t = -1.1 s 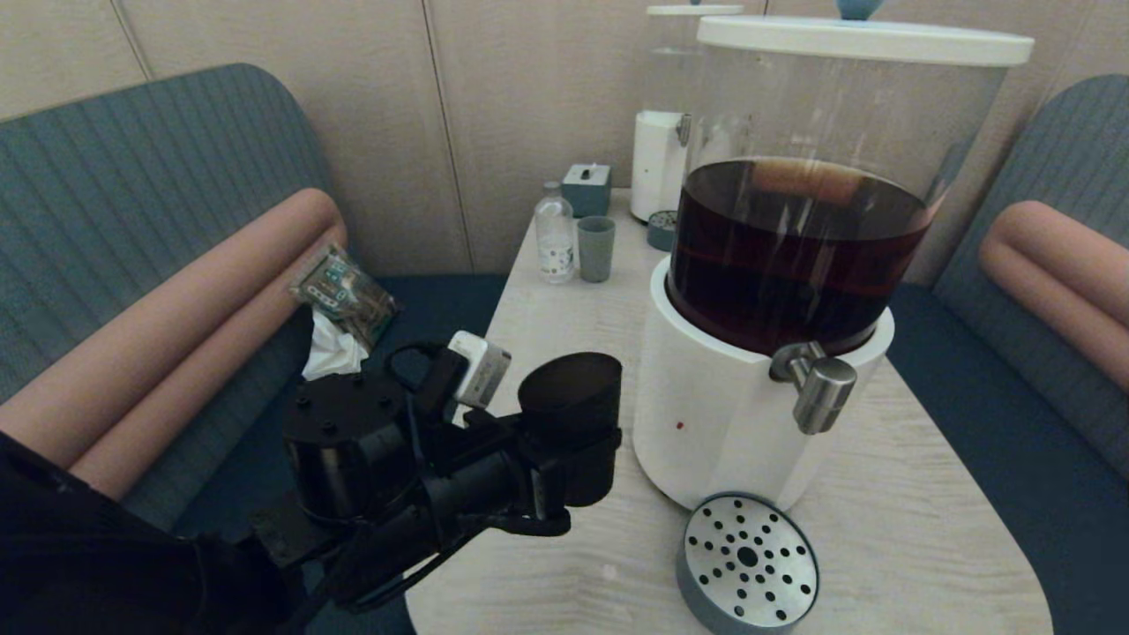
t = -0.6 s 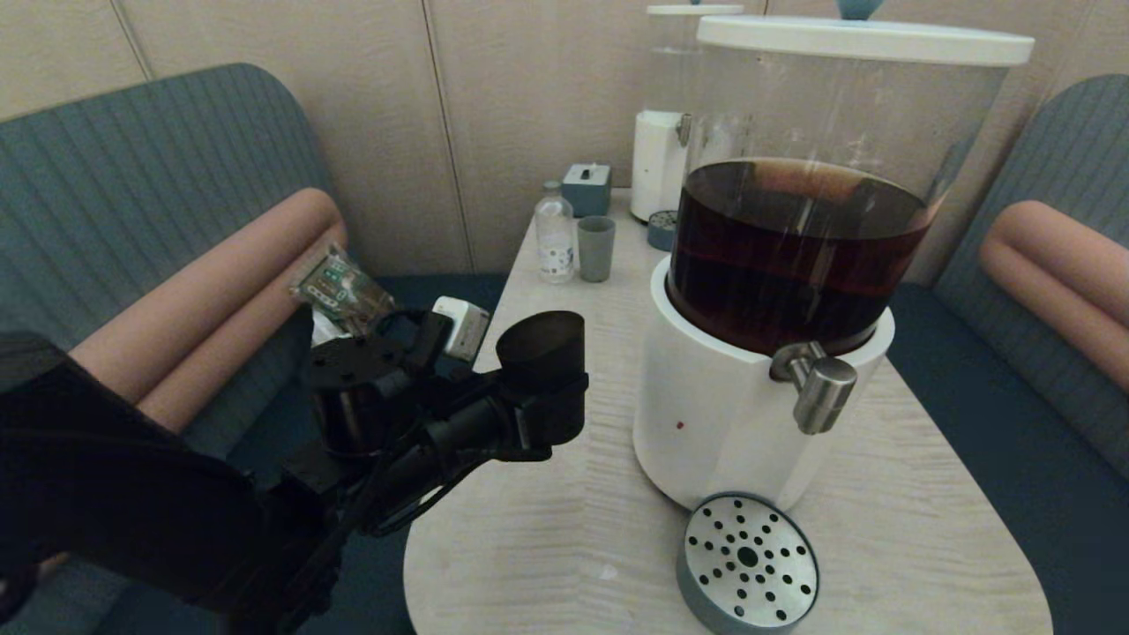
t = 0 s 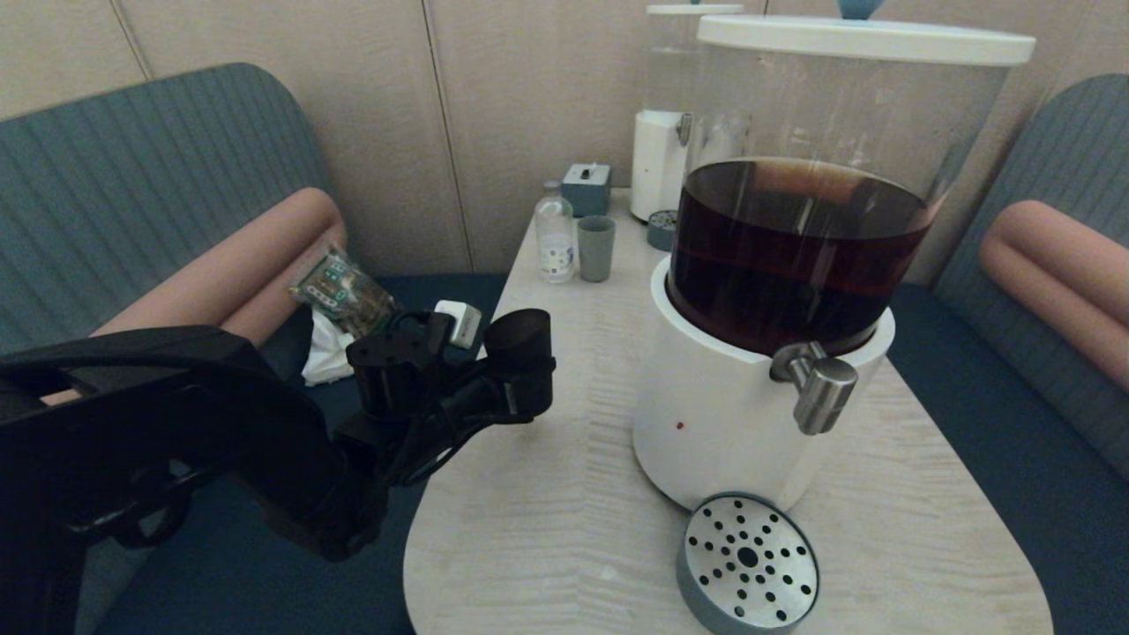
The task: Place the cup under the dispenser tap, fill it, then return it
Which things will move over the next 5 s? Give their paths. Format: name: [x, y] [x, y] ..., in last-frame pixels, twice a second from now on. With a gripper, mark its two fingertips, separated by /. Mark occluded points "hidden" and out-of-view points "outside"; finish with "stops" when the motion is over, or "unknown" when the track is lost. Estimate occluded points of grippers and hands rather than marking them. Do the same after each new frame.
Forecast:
robot's left gripper: [515, 350]/[550, 357] [506, 360]/[539, 367] [508, 366]/[541, 373] [505, 368]/[545, 376] [501, 370]/[552, 381] [489, 379]/[548, 394] [466, 389]/[531, 408] [421, 391]/[494, 413] [390, 388]/[433, 400] [332, 373]/[334, 374] [88, 293]/[90, 294]

